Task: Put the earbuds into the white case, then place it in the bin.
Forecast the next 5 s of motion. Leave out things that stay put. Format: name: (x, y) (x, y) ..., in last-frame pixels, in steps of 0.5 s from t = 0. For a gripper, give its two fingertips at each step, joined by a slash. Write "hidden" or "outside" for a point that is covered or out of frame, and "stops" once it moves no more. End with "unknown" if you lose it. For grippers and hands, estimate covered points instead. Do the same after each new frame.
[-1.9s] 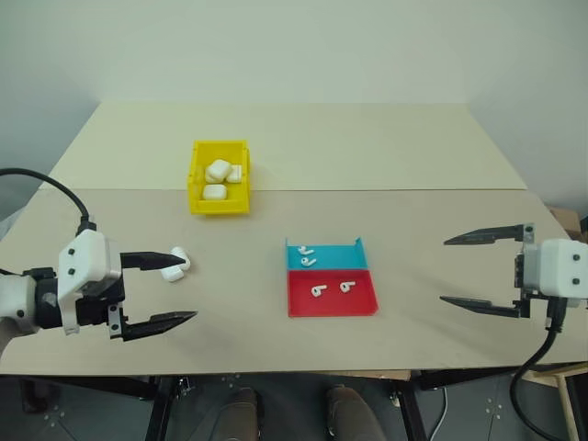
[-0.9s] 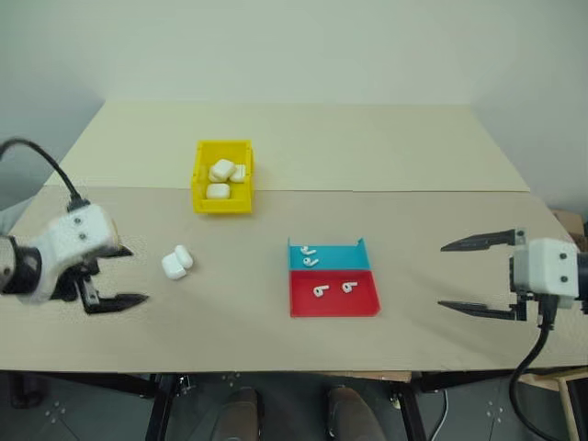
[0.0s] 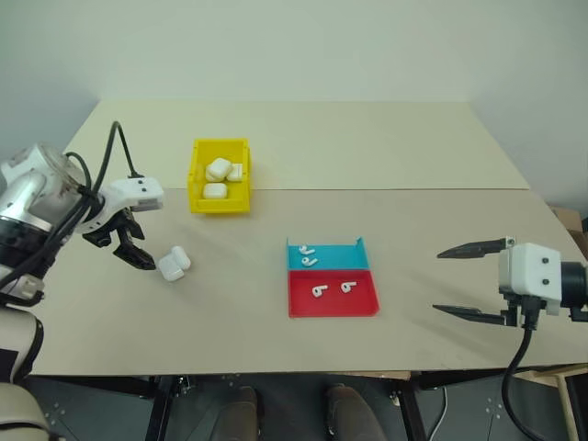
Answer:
white earbud charging case: (175, 264) (175, 264) (175, 264) (173, 259) (172, 254) (197, 250) (243, 269) (251, 284) (251, 298) (250, 312) (251, 311)
left gripper: (145, 239)/(156, 268) (159, 255)/(169, 284) (164, 256)/(175, 285) (165, 251)/(173, 279) (165, 245)/(172, 274) (193, 239)/(203, 271) (240, 255)/(256, 290) (249, 269)/(265, 305) (250, 282)/(263, 319) (251, 295)/(261, 333) (252, 293)/(262, 330)
right gripper: (436, 256)/(432, 306) (435, 254)/(428, 302) (436, 253)/(429, 300) (436, 253)/(429, 301) (436, 253)/(428, 302) (408, 252)/(411, 298) (352, 254)/(369, 298) (334, 261)/(351, 298) (326, 269)/(338, 298) (317, 277)/(325, 299) (315, 280)/(322, 298)

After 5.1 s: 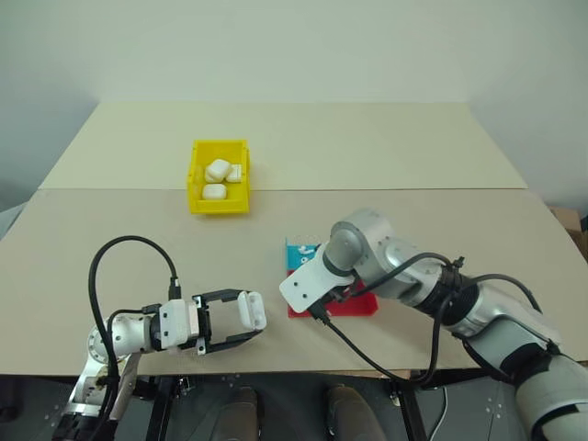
white earbud charging case: (252, 311) (254, 310) (254, 310) (255, 309) (256, 308) (261, 299) (284, 284) (308, 269) (310, 266) (311, 266) (304, 272)
white earbud: hidden hidden hidden hidden hidden hidden hidden (341, 210) (327, 241) (317, 249) (310, 258)
left gripper: (253, 293)/(263, 330) (254, 293)/(265, 328) (255, 292)/(266, 328) (256, 292)/(266, 327) (257, 292)/(267, 327) (260, 281)/(273, 318) (283, 264)/(297, 307) (307, 246)/(321, 296) (309, 243)/(324, 294) (310, 243)/(324, 294) (304, 250)/(318, 299)
right gripper: (315, 281)/(322, 298) (315, 283)/(321, 298) (315, 285)/(320, 297) (315, 284)/(320, 295) (316, 284)/(320, 294) (313, 272)/(318, 282) (323, 238)/(324, 255) (333, 204)/(330, 227) (320, 229)/(320, 251) (313, 235)/(312, 258) (314, 230)/(316, 262)

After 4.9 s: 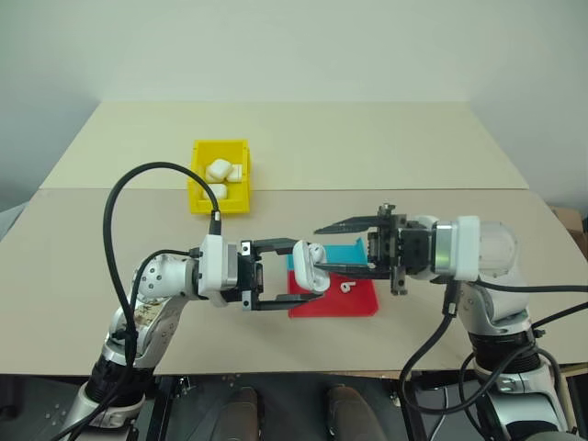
white earbud charging case: (311, 266) (280, 292) (264, 309) (267, 313) (267, 314) (267, 316) (266, 316) (266, 316) (266, 316) (266, 313) (291, 263)
white earbud: (316, 253) (284, 280) (268, 298) (271, 302) (270, 304) (269, 305) (269, 306) (269, 305) (268, 305) (269, 302) (293, 251)
white earbud: hidden hidden (305, 250) (305, 250) hidden hidden hidden hidden hidden hidden (336, 138)
left gripper: (311, 244)/(324, 295) (279, 271)/(290, 315) (263, 289)/(273, 329) (266, 294)/(277, 332) (266, 296)/(276, 333) (266, 297)/(275, 334) (265, 298)/(275, 334) (265, 297)/(274, 334) (265, 297)/(274, 334) (265, 294)/(275, 332) (288, 244)/(304, 285)
right gripper: (313, 232)/(314, 266) (316, 222)/(321, 250) (309, 227)/(319, 248) (294, 234)/(302, 252) (294, 238)/(301, 254) (294, 241)/(299, 256) (294, 243)/(299, 256) (294, 243)/(299, 255) (295, 244)/(299, 255) (297, 241)/(300, 251) (335, 132)/(329, 145)

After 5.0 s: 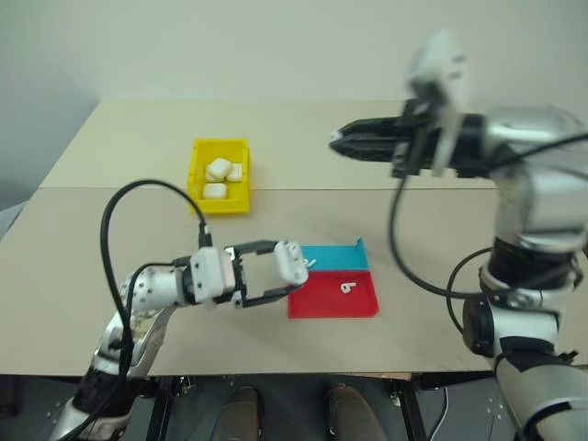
white earbud charging case: (291, 263) (315, 244) (321, 241) (321, 243) (328, 243) (337, 243) (348, 245) (353, 248) (348, 230) (298, 177) (248, 167)
white earbud: (293, 251) (320, 231) (326, 228) (325, 229) (332, 230) (340, 231) (347, 232) hidden hidden hidden hidden
white earbud: (336, 138) (362, 183) (345, 224) (333, 240) (338, 245) (345, 249) (353, 254) hidden hidden hidden hidden
left gripper: (288, 244)/(304, 285) (313, 225)/(329, 271) (319, 223)/(336, 269) (319, 225)/(336, 271) (326, 225)/(341, 270) (335, 225)/(348, 269) (344, 225)/(356, 268) (348, 228)/(360, 270) (339, 210)/(355, 251) (286, 164)/(308, 190) (235, 155)/(262, 161)
right gripper: (335, 132)/(329, 145) (365, 174)/(356, 189) (349, 215)/(340, 231) (335, 231)/(327, 247) (335, 227)/(329, 239) (337, 219)/(334, 227) (333, 220)/(332, 224) (328, 239)/(328, 244) (344, 209)/(343, 213) (366, 202)/(365, 206) (372, 222)/(371, 226)

